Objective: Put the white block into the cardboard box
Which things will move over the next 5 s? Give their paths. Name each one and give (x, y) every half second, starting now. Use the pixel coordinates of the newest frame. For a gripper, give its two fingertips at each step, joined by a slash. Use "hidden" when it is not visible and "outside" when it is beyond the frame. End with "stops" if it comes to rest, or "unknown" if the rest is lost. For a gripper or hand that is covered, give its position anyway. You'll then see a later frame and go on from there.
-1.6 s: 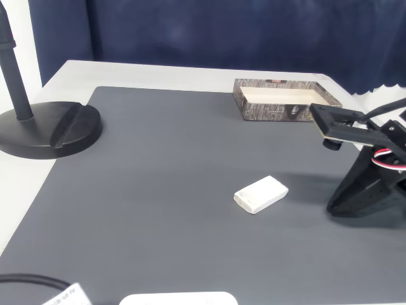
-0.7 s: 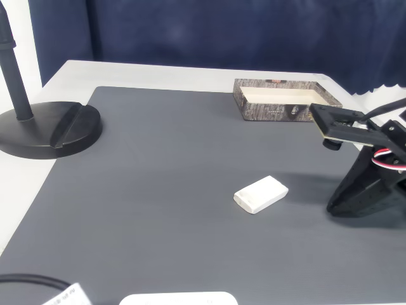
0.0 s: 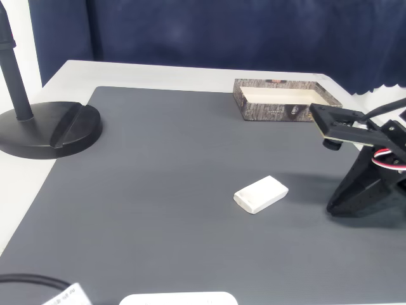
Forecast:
black robot gripper: (328, 208)/(332, 213) (328, 208)/(332, 213) (328, 208)/(332, 213) (328, 208)/(332, 213) (328, 208)/(332, 213) (328, 208)/(332, 213) (328, 208)/(332, 213) (327, 208)/(332, 213) (324, 202)/(328, 207) (316, 186)/(320, 191) (304, 175)/(308, 181)

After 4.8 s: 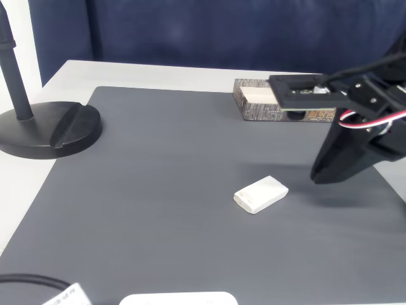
black robot gripper: (311, 177)/(315, 182) (293, 174)/(296, 179) (274, 171)/(277, 176) (263, 169)/(266, 173) (262, 167)/(267, 171) (262, 166)/(268, 169) (259, 167)/(277, 179) (255, 169)/(289, 191) (250, 172)/(293, 200) (244, 176)/(285, 204) (242, 178)/(282, 207)

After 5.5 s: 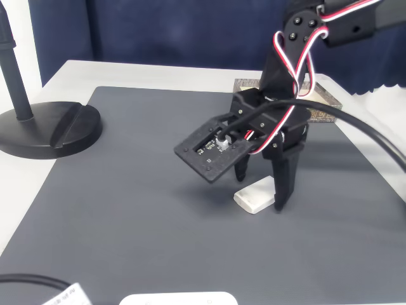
white block: (261, 194) (261, 194) (261, 194) (262, 193) (263, 187) (269, 159) (275, 132) (281, 108) (288, 87) (291, 80) (288, 91)
black robot gripper: (240, 180)/(278, 210) (240, 180)/(274, 207) (243, 182)/(272, 206) (245, 183)/(270, 205) (249, 178)/(269, 199) (256, 150)/(273, 170) (264, 122)/(277, 142) (272, 99)/(282, 117) (281, 79)/(287, 95) (285, 73)/(289, 87) (280, 85)/(286, 97)

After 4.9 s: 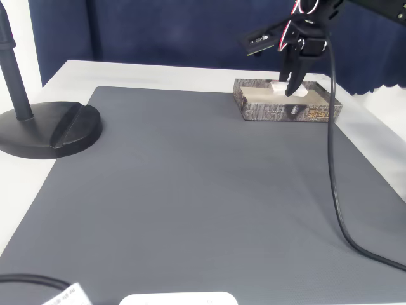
white block: (289, 89) (282, 97) (280, 100) stops
black robot gripper: (282, 83)/(287, 96) (276, 91)/(282, 103) (273, 93)/(283, 106) (271, 95)/(285, 109) (278, 64)/(289, 81) (291, 75)/(297, 85) (315, 114)/(319, 118) (351, 156)/(358, 161) (332, 181)/(339, 186) (318, 201)/(324, 206) (320, 203)/(325, 208)

